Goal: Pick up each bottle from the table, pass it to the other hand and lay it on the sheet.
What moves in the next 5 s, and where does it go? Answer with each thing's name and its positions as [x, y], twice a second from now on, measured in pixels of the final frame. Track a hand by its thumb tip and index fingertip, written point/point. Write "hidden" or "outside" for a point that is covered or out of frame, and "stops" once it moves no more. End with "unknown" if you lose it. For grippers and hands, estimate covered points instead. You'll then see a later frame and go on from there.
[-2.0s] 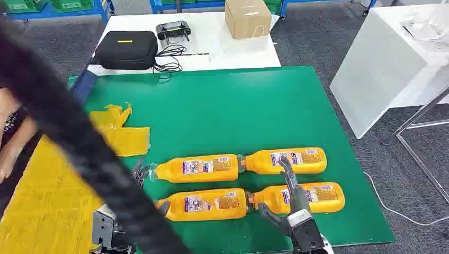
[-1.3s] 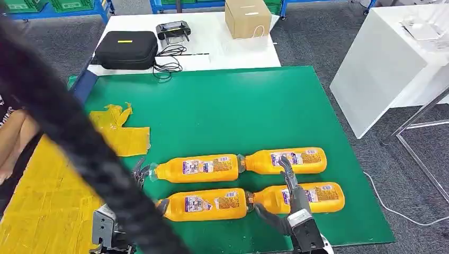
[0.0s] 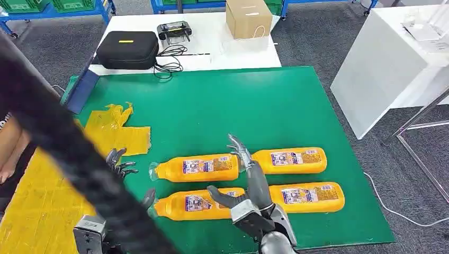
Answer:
orange detergent bottle: [196, 168] [196, 168] [196, 168] [197, 167] [197, 159] [193, 152] [186, 153] [179, 155] [176, 160] [172, 163] [154, 158]
left robot hand: [152, 189]/[125, 149] [152, 186]/[116, 138] [156, 181]/[121, 132] [161, 178]/[130, 129] [170, 176]/[139, 127] [172, 176]/[144, 127] [172, 171]/[146, 127] [175, 169]/[152, 126] [181, 173]/[165, 126] [181, 174]/[170, 131] [164, 169]/[151, 128]
right robot hand: [209, 187]/[229, 135] [205, 178]/[201, 133] [205, 176]/[198, 139] [203, 179]/[203, 147] [202, 177]/[200, 145] [201, 172]/[201, 141] [192, 180]/[197, 144] [185, 188]/[193, 148] [181, 193]/[189, 154] [178, 196]/[186, 156] [183, 199]/[191, 152]

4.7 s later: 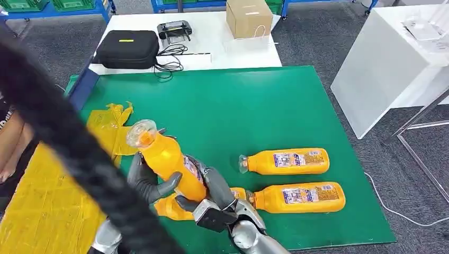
orange detergent bottle: [170, 163] [143, 154] [115, 155] [98, 166] [97, 167] [97, 166] [97, 165] [97, 164] [104, 136] [114, 101] [123, 67]
orange detergent bottle: [201, 205] [201, 205] [201, 205] [201, 205] [201, 204] [201, 204] [202, 203] [204, 195] [201, 184] [195, 172] [190, 161]
left robot hand: [180, 174]/[165, 130] [153, 166]/[142, 126] [132, 165]/[128, 129] [122, 172]/[127, 138] [119, 174]/[122, 141] [123, 175]/[122, 138] [139, 177]/[135, 140] [160, 178]/[140, 136] [168, 179]/[141, 132] [172, 181]/[141, 129] [176, 182]/[141, 126]
right robot hand: [177, 198]/[184, 156] [186, 199]/[196, 149] [194, 201]/[201, 147] [195, 204]/[192, 154] [196, 212]/[183, 166] [207, 216]/[191, 174] [212, 218]/[196, 178] [217, 212]/[201, 174] [212, 205]/[202, 166] [205, 198]/[201, 158] [199, 191]/[201, 150]

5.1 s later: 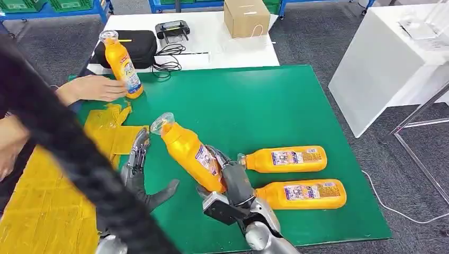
orange detergent bottle: [193, 156] [187, 157] [178, 162] [167, 171] [169, 172] [170, 173] [155, 161] [115, 143] [92, 153] [89, 165] [90, 167]
left robot hand: [177, 180]/[145, 128] [179, 180]/[151, 130] [181, 180]/[159, 132] [182, 182]/[172, 133] [182, 180]/[174, 138] [184, 180]/[174, 143] [167, 170]/[157, 133] [132, 154]/[125, 119] [116, 159]/[114, 128] [112, 169]/[110, 138] [112, 171]/[107, 137]
right robot hand: [198, 188]/[206, 146] [192, 190]/[201, 147] [185, 194]/[193, 150] [177, 203]/[180, 159] [176, 203]/[180, 159] [176, 205]/[181, 159] [180, 204]/[191, 153] [187, 199]/[206, 142] [195, 194]/[214, 138] [201, 189]/[216, 135] [201, 186]/[213, 132]

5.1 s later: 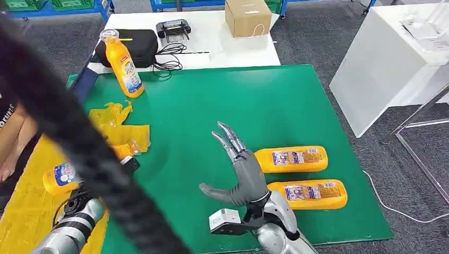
orange detergent bottle: [91, 168] [92, 142] [93, 116] [103, 92] [125, 84] stops
orange detergent bottle: [285, 159] [285, 159] [285, 159] [285, 159] [285, 159] [285, 159] [285, 159] [283, 153] [273, 152] [233, 137] [209, 127]
left robot hand: [112, 171]/[106, 137] [104, 171]/[80, 128] [96, 171]/[53, 118] [92, 172]/[34, 113] [99, 175]/[41, 119] [105, 177]/[49, 125] [111, 175]/[58, 133] [127, 154]/[69, 130] [129, 154]/[74, 126] [140, 161]/[93, 120] [156, 167]/[119, 116]
right robot hand: [201, 186]/[212, 132] [218, 181]/[221, 133] [236, 176]/[230, 133] [256, 172]/[244, 133] [275, 173]/[265, 134] [288, 176]/[281, 138] [295, 176]/[288, 140] [288, 171]/[283, 137] [277, 168]/[276, 140] [239, 156]/[242, 125] [212, 148]/[222, 116]
human hand on the right: outside outside outside [94, 100]/[123, 99] [115, 94]/[140, 96] [57, 96]/[70, 103] outside outside outside outside outside

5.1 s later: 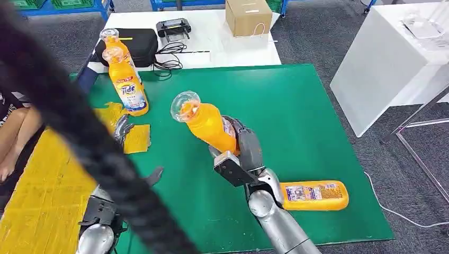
orange detergent bottle: [209, 127] [207, 141] [187, 150] [168, 153] [164, 157] [153, 154] [131, 151] [116, 164] [111, 171] [104, 177] [98, 179]
left robot hand: [161, 168]/[126, 116] [198, 171]/[170, 113] [203, 172]/[177, 114] [190, 172]/[172, 126] [188, 174]/[174, 133] [177, 169]/[160, 130] [154, 164]/[133, 129] [139, 175]/[131, 141] [133, 180]/[130, 148] [127, 185]/[120, 153] [121, 187]/[111, 155]
right robot hand: [210, 147]/[222, 116] [205, 166]/[220, 134] [193, 173]/[202, 145] [178, 183]/[185, 145] [174, 192]/[182, 148] [168, 200]/[179, 147] [177, 206]/[188, 151] [195, 203]/[197, 152] [206, 201]/[204, 154] [229, 195]/[224, 151] [252, 189]/[245, 147]

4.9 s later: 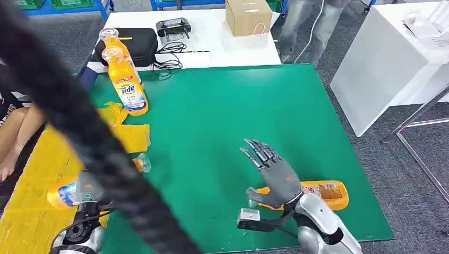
orange detergent bottle: [98, 182] [95, 168] [95, 170] [95, 173] [74, 107] [88, 59] [94, 60] [93, 65] stops
orange detergent bottle: [300, 196] [300, 196] [300, 196] [300, 196] [302, 196] [297, 194] [297, 192] [302, 175] [275, 168] [256, 152] [215, 152]
left robot hand: [121, 189]/[112, 157] [118, 179]/[106, 146] [135, 179]/[115, 144] [158, 188]/[133, 148] [179, 201]/[154, 155] [194, 204]/[170, 154] [196, 202]/[174, 150] [197, 201]/[173, 151] [199, 206]/[176, 154] [201, 208]/[181, 154] [208, 202]/[192, 146]
right robot hand: [247, 190]/[240, 148] [271, 186]/[263, 144] [301, 189]/[298, 146] [325, 198]/[326, 154] [335, 208]/[335, 161] [311, 212]/[302, 167] [297, 210]/[287, 167] [295, 191]/[291, 161] [271, 182]/[268, 151] [253, 171]/[263, 138] [216, 176]/[228, 143]
human hand on the right: outside outside [25, 95]/[36, 105] [57, 135]/[71, 150] [60, 118]/[84, 123] [74, 49]/[98, 46] [81, 44]/[98, 39] [72, 42]/[88, 34] [27, 21]/[36, 23] outside outside

